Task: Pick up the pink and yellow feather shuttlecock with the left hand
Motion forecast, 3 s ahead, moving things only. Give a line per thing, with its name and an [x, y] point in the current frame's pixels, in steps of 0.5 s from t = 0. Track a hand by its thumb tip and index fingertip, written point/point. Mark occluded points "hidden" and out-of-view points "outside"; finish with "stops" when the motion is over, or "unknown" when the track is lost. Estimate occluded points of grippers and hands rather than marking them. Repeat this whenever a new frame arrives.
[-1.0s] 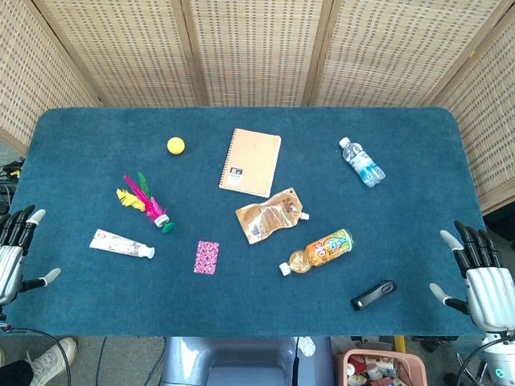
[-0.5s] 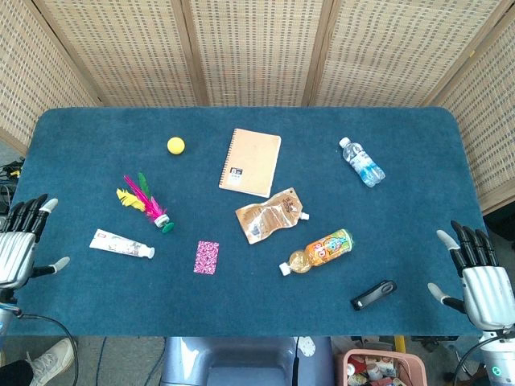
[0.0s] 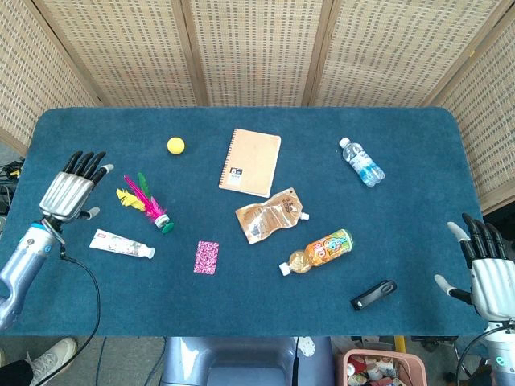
pink and yellow feather shuttlecock: [146, 203] [146, 203] [147, 203] [144, 195] [146, 191] [143, 191] [136, 193]
left robot hand: [98, 210]/[112, 166] [124, 196]/[138, 167] [137, 189]/[146, 172] [134, 182]/[141, 167] [146, 203]/[156, 180] [150, 208]/[159, 183] [128, 211]/[146, 172]

